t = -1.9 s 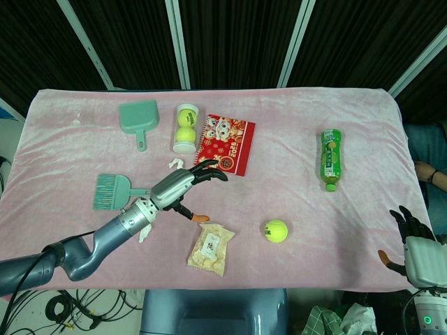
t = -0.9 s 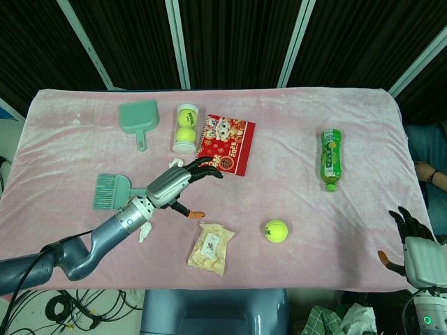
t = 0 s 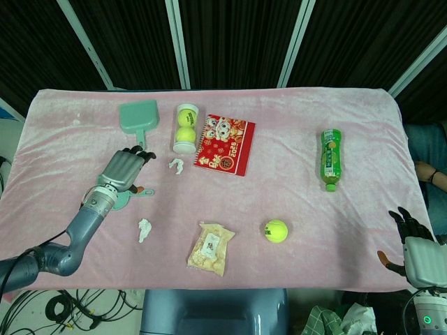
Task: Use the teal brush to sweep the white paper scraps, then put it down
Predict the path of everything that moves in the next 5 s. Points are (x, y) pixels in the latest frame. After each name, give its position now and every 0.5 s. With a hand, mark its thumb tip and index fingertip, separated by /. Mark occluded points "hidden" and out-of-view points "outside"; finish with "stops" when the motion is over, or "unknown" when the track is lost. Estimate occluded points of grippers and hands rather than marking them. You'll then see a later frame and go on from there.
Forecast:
teal hand brush: (119, 192) (119, 192) (119, 192) (119, 192) (119, 192) (118, 192) (119, 190) (115, 195) (107, 213) (115, 226) (134, 224)
left robot hand: (143, 188)/(155, 158) (140, 199)/(150, 175) (139, 200)/(147, 181) (138, 201)/(143, 185) (140, 200)/(145, 187) (142, 199)/(145, 189) (141, 198)/(145, 188) (136, 205)/(140, 194) (128, 219)/(130, 209) (134, 228)/(135, 217) (152, 221)/(151, 210)

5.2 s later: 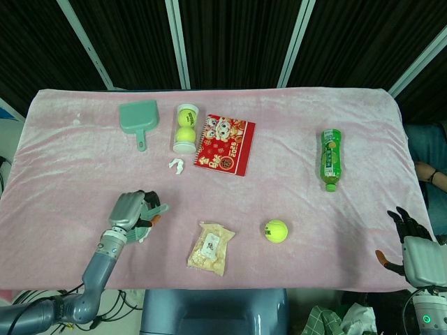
teal hand brush: (141, 222) (164, 212) (194, 197) (174, 200) (171, 215) (187, 203) (193, 178) (163, 171) (152, 166) (161, 161) (179, 168)
crumpled white paper scrap: (145, 230) (161, 228) (186, 220) (184, 221) (184, 221) (187, 220) (200, 215) stops
left robot hand: (160, 216)/(158, 206) (180, 202)/(175, 193) (199, 186)/(193, 177) (185, 193)/(180, 182) (183, 207)/(179, 197) (198, 195)/(193, 185) (204, 172)/(199, 162) (182, 171)/(181, 159) (172, 165)/(173, 154) (182, 161)/(182, 150) (195, 166)/(195, 155)
right robot hand: (376, 251)/(388, 211) (376, 251)/(387, 211) (376, 251)/(386, 211) (374, 251)/(386, 211) (375, 251)/(386, 211) (375, 251)/(386, 211) (375, 251)/(386, 212) (377, 251)/(388, 212) (378, 251)/(390, 212) (380, 252)/(393, 213) (382, 251)/(397, 213)

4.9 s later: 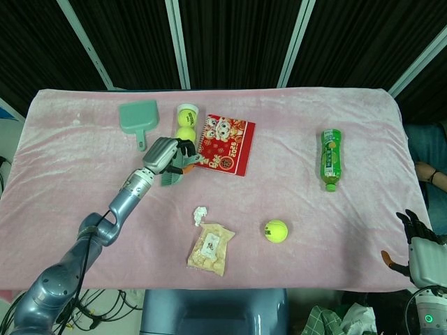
teal hand brush: (177, 167) (193, 169) (206, 168) (204, 165) (171, 162) (180, 169) (195, 170) (206, 168) (213, 164) (183, 168) (140, 178)
small twisted white paper scrap: hidden hidden hidden (189, 165) (189, 165) (189, 165) hidden hidden (214, 161) stops
left robot hand: (193, 165)/(193, 155) (204, 163)/(202, 154) (211, 156)/(207, 149) (211, 154)/(207, 146) (186, 157)/(185, 147) (192, 161)/(189, 151) (205, 161)/(202, 151) (213, 157)/(209, 148) (218, 149)/(213, 142) (199, 163)/(199, 152) (161, 181)/(164, 170)

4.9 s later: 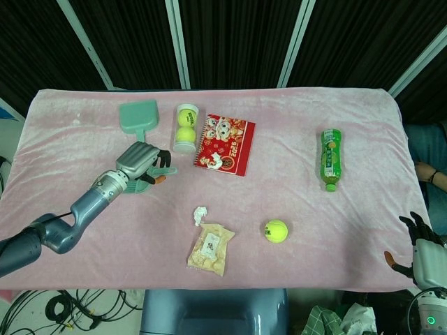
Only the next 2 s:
teal hand brush: (144, 176) (129, 185) (124, 190) stops
left robot hand: (166, 177)/(168, 166) (149, 190)/(153, 181) (144, 197)/(158, 172) (138, 193)/(153, 160) (81, 220)/(83, 184)
right robot hand: (386, 252)/(400, 217) (386, 252)/(400, 217) (386, 252)/(400, 217) (385, 251)/(398, 215) (380, 250)/(388, 213)

